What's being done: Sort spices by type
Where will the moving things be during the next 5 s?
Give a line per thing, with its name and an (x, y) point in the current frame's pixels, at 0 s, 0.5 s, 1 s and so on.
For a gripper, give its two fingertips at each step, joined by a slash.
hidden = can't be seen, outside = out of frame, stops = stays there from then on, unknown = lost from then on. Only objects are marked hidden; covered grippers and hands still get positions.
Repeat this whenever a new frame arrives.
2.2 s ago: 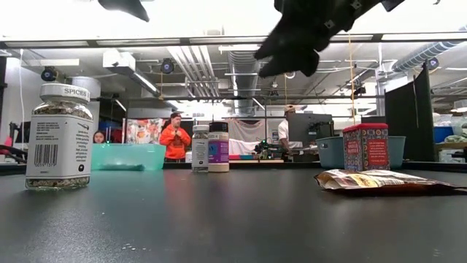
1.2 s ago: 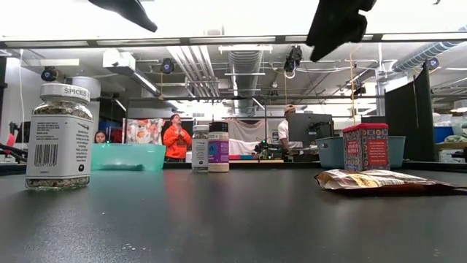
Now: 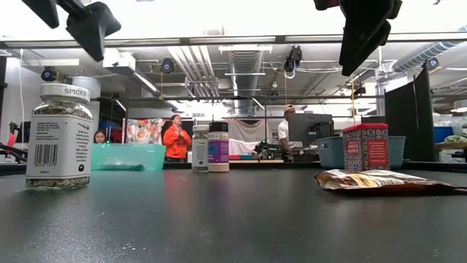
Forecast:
glass spice jar with white barcode label: (61, 137) (61, 137) (61, 137) (59, 137) (106, 96) (185, 26) (209, 31) (234, 35) (248, 38) hidden hidden
left gripper: (54, 28)/(100, 61) (35, 65)/(85, 86) (38, 99)/(86, 107) (53, 112)/(92, 115) outside outside outside outside outside outside outside
right gripper: (342, 74)/(347, 76) (342, 75)/(347, 78) (341, 76)/(347, 78) (341, 77)/(345, 79) (314, 53)/(315, 62) (271, 12)/(267, 32) (265, 34)/(266, 51) (259, 56)/(265, 70) (256, 69)/(264, 82) outside outside

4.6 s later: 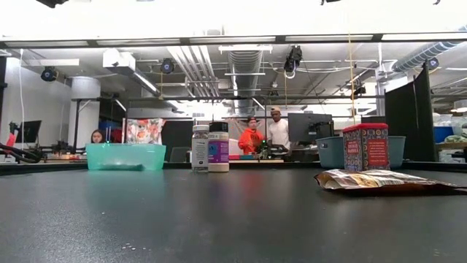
glass spice jar with white barcode label: hidden hidden hidden (263, 9) (258, 23) (258, 21) (263, 18) (307, 12) (414, 1) hidden hidden
left gripper: outside outside outside (259, 1)/(252, 6) (268, 18)/(259, 23) (270, 15)/(260, 20) (272, 11)/(261, 18) (274, 6)/(261, 16) (267, 1)/(255, 10) (241, 0)/(235, 0) outside

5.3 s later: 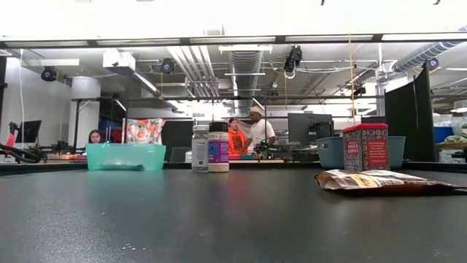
red smoked paprika tin: (366, 150) (366, 150) (366, 150) (366, 150) (366, 150) (366, 150) (366, 150) (366, 150) (357, 140) (347, 119) (341, 95)
left gripper: outside outside outside (228, 39)/(225, 42) (197, 19)/(194, 25) (181, 3)/(179, 8) (179, 2)/(176, 7) (179, 6)/(176, 11) stops
right gripper: outside outside outside (353, 28)/(363, 42) (343, 63)/(359, 72) (346, 86)/(374, 95) (345, 115)/(382, 119) (348, 139)/(383, 137) (342, 133)/(370, 130) (335, 113)/(359, 111) (331, 93)/(349, 91)

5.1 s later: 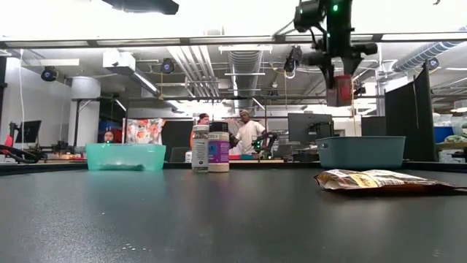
red smoked paprika tin: (339, 91) (363, 114) (368, 128) (368, 140) (369, 142) (367, 143) (364, 145) hidden hidden hidden hidden
right gripper: (331, 88)/(347, 87) (352, 113)/(370, 108) (357, 126)/(374, 121) (356, 136)/(374, 132) (356, 138)/(374, 134) (355, 138)/(373, 135) (352, 139)/(370, 137) (348, 141)/(368, 139) (345, 136)/(364, 135) (356, 136)/(364, 136) (360, 137)/(363, 137)

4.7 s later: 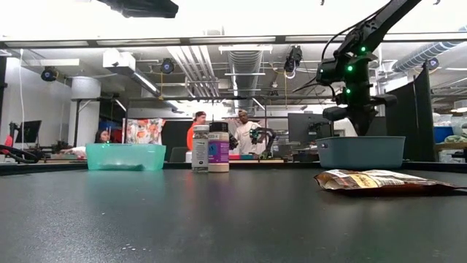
brown seasoning packet: (382, 182) (382, 182) (382, 182) (382, 182) (382, 182) (382, 182) (382, 182) (382, 181) (382, 180) (382, 179) (291, 134)
left gripper: (179, 7)/(174, 18) (179, 7)/(174, 18) (179, 8)/(174, 18) (180, 18)/(174, 31) (200, 16)/(198, 36) (252, 22)/(243, 40) (343, 62)/(312, 71) (367, 104)/(330, 109) (370, 144)/(334, 146) (374, 184)/(338, 183) (286, 137)/(260, 136)
right gripper: (360, 137)/(363, 137) (360, 137)/(363, 137) (360, 137)/(363, 137) (339, 110)/(341, 110) (314, 77)/(318, 80) (334, 45)/(338, 49) (355, 20)/(359, 25) outside outside outside outside

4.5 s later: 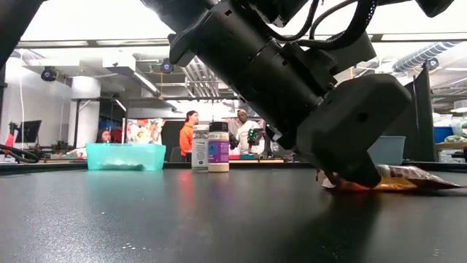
brown seasoning packet: (382, 179) (291, 134) (200, 90) (122, 83) (136, 103) (129, 121) (128, 133) (125, 148) (123, 161) stops
left gripper: (374, 184)/(338, 183) (286, 137)/(260, 136) (198, 91)/(181, 89) (122, 83)/(114, 79) (134, 100)/(128, 97) (128, 119)/(123, 116) (128, 131)/(123, 128) (131, 130)/(127, 125) (144, 119)/(140, 115) (162, 73)/(159, 72) (154, 48)/(151, 51)
right gripper: outside outside outside (369, 0)/(372, 3) (333, 42)/(336, 47) (324, 80)/(328, 83) (322, 77)/(326, 82) (319, 76)/(324, 81) (311, 75)/(315, 79) (277, 68)/(281, 73) (244, 78)/(249, 82)

